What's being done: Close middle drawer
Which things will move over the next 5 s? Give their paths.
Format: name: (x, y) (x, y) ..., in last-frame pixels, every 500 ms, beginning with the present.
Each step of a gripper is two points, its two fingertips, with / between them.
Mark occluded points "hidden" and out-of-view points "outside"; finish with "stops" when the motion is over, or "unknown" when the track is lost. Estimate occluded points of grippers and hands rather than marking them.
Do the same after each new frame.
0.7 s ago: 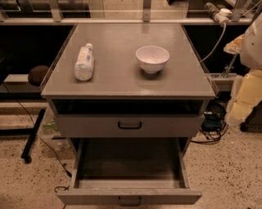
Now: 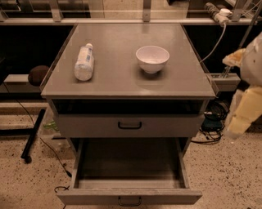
gray drawer with black handle: (129, 168) (129, 168) (129, 168) (129, 168) (129, 168) (129, 168) (129, 168) (129, 168) (129, 166) (129, 163) (129, 156)
robot gripper: (223, 61)/(229, 137) (210, 93)/(209, 169) (199, 117)/(195, 186) (191, 137)/(185, 195) (182, 157)/(175, 205) (175, 172)/(171, 204) (168, 188)/(166, 203) (162, 198)/(162, 203) (158, 197)/(159, 201) (155, 193)/(156, 197) (155, 182)/(155, 196)

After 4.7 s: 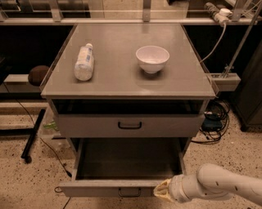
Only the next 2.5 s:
gray drawer with black handle: (129, 162) (130, 153) (130, 145) (130, 139) (130, 138) (130, 137)
robot gripper: (154, 190)/(156, 195) (155, 178)/(154, 196) (155, 165)/(153, 198) (156, 157)/(151, 198) (155, 155)/(150, 196) (155, 154)/(148, 194)

